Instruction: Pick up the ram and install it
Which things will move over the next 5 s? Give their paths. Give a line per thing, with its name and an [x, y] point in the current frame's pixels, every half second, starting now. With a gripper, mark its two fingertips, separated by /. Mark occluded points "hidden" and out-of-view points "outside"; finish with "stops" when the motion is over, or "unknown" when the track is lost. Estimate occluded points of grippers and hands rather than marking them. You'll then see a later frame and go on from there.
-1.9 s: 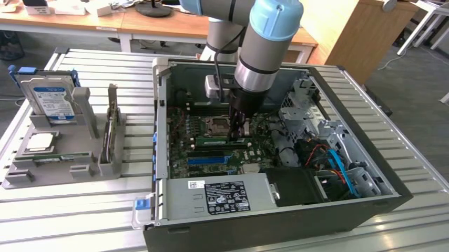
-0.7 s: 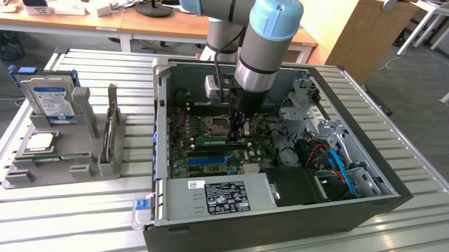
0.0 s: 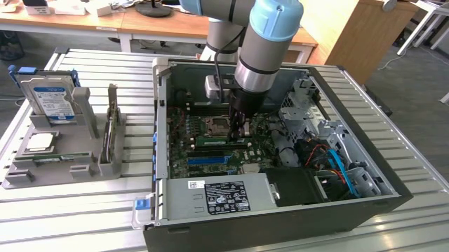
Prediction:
black robot gripper: [232, 141]/[232, 137] [232, 141]/[232, 138] [232, 142]/[232, 138] [232, 142]/[232, 138] [232, 142]/[231, 139] [232, 143]/[231, 139] [232, 141]/[231, 137] [233, 140]/[232, 135] [233, 139]/[232, 133] [234, 137]/[232, 131] [235, 133]/[233, 126]

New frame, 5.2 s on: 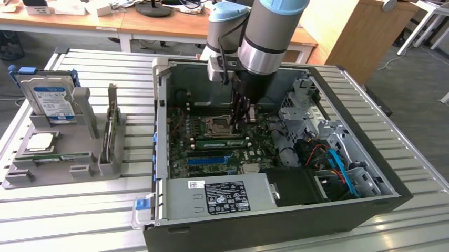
black robot gripper: [236, 131]/[234, 124] [236, 131]/[234, 124] [236, 131]/[234, 124] [235, 130]/[234, 125] [235, 129]/[234, 126] [235, 129]/[234, 126] [235, 129]/[234, 126] [238, 129]/[237, 126] [240, 129]/[240, 126] [243, 129]/[243, 126] [246, 129]/[246, 126]

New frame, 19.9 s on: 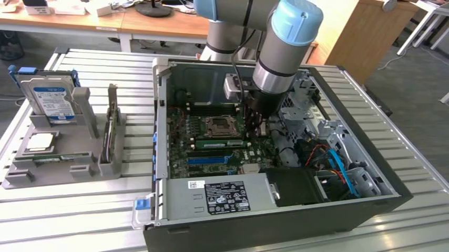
black robot gripper: [248, 142]/[247, 139] [248, 142]/[247, 139] [248, 143]/[247, 140] [248, 143]/[247, 140] [248, 143]/[247, 140] [248, 141]/[247, 138] [248, 140]/[247, 137] [248, 138]/[248, 135] [245, 137]/[244, 134] [240, 137]/[239, 134] [235, 137]/[234, 134]

